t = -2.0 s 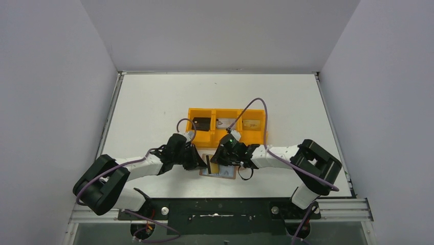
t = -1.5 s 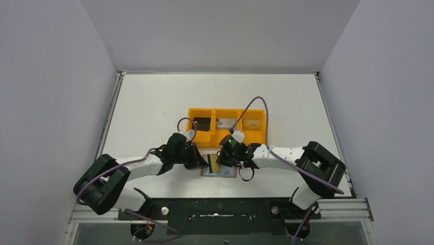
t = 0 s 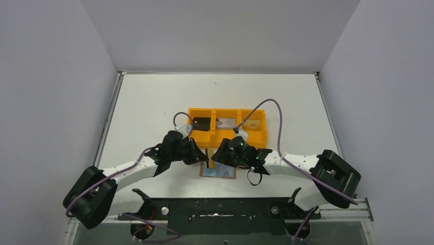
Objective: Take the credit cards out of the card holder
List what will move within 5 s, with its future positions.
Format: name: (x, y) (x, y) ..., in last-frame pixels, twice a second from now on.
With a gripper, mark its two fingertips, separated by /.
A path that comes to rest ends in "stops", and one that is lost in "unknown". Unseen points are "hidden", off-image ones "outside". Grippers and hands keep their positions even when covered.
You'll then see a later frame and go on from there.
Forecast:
gold credit card: (212, 158) (212, 153) (212, 148) (212, 142) (226, 133) hidden hidden hidden hidden hidden hidden
robot's left gripper: (208, 158)/(208, 158) (208, 142)/(208, 142) (210, 142)/(210, 142) (209, 143)/(210, 143) (193, 133)/(201, 133) (171, 132)/(187, 132) (164, 134)/(181, 135) (162, 134)/(180, 135) stops
robot's right gripper: (213, 158)/(219, 160) (220, 133)/(228, 133) (214, 142)/(217, 141) (215, 144)/(215, 144) (228, 133)/(228, 133) (247, 128)/(247, 128) (256, 128)/(256, 128) (254, 124)/(254, 124) (253, 124)/(253, 124) (251, 122)/(251, 121) (250, 126)/(251, 121)

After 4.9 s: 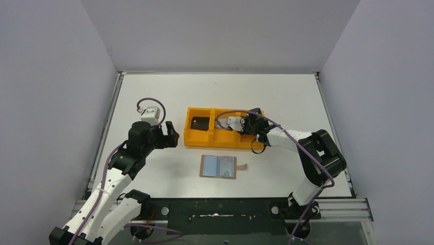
robot's left gripper: (160, 134)/(178, 134) (161, 135)/(179, 135) (164, 136)/(181, 136) (193, 146)/(204, 147) (214, 159)/(223, 160) (223, 160)/(232, 162) (221, 164)/(228, 166) (224, 164)/(224, 164) (223, 166)/(223, 166) (220, 165)/(220, 165) (220, 165)/(220, 165)
robot's right gripper: (251, 125)/(251, 122) (248, 126)/(252, 118) (239, 118)/(250, 117) (228, 160)/(234, 162) (239, 157)/(244, 161) (252, 156)/(258, 161) (255, 159)/(261, 164) (255, 160)/(261, 165) (242, 157)/(249, 161) (228, 159)/(232, 162) (226, 162)/(231, 165)

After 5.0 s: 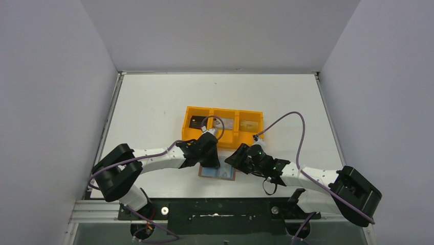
silver credit card: (227, 169) (227, 169) (226, 169) (226, 169) (223, 167) (220, 167) (216, 167) (214, 167) (216, 167) (217, 167) (219, 167)
robot's left gripper: (220, 165)/(220, 165) (220, 164)/(220, 164) (220, 165)/(220, 165) (220, 164)/(220, 164) (215, 162)/(221, 162) (202, 163)/(208, 162) (197, 160)/(204, 158) (208, 162)/(212, 162) (209, 166)/(210, 166) stops
robot's right gripper: (226, 161)/(231, 164) (226, 160)/(232, 164) (225, 160)/(230, 164) (225, 162)/(230, 166) (220, 160)/(225, 163) (208, 158)/(213, 161) (214, 157)/(220, 159) (216, 163)/(221, 165) (214, 164)/(219, 167) (217, 166)/(217, 166) (220, 164)/(220, 165)

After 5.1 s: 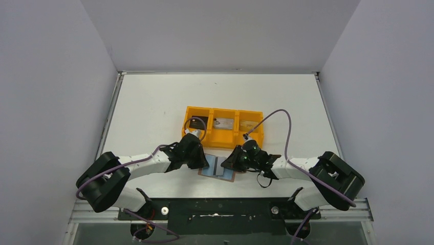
silver credit card: (220, 167) (224, 167) (229, 161) (228, 158) (222, 150) (220, 125) hidden hidden hidden hidden hidden
robot's left gripper: (208, 166)/(208, 165) (208, 165)/(208, 165) (207, 165)/(208, 165) (196, 156)/(207, 154) (166, 135)/(184, 133) (148, 136)/(168, 131) (145, 134)/(165, 130) (144, 134)/(165, 129) (143, 134)/(163, 128) stops
robot's right gripper: (222, 165)/(222, 165) (225, 165)/(225, 165) (230, 157)/(230, 157) (231, 157)/(231, 157) (224, 151)/(224, 151) (223, 131)/(223, 131) (220, 127)/(220, 127) (223, 126)/(223, 126) (225, 122)/(225, 122) (225, 119)/(225, 119) (228, 122)/(228, 120)

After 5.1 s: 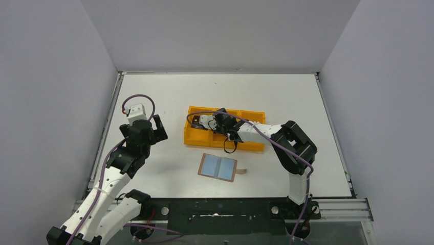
robot's right gripper: (228, 123)/(228, 120) (225, 124)/(228, 117) (218, 124)/(232, 121) (204, 160)/(220, 160) (201, 164)/(214, 163) (205, 165)/(213, 165) (209, 165)/(211, 165) (208, 170)/(211, 169) (200, 171)/(213, 168) (201, 169)/(215, 167) (206, 171)/(220, 169)

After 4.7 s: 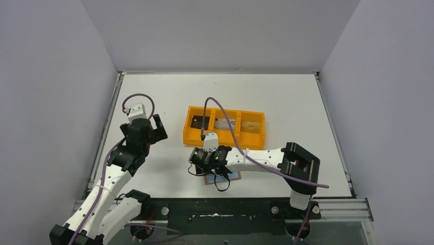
robot's right gripper: (202, 168)/(216, 165) (207, 173)/(221, 170) (206, 174)/(218, 171) (209, 172)/(215, 171) (212, 168)/(216, 168) (204, 169)/(217, 167) (203, 171)/(219, 168) (207, 170)/(224, 168) (210, 170)/(218, 169) (214, 168)/(218, 168) (210, 157)/(229, 156)

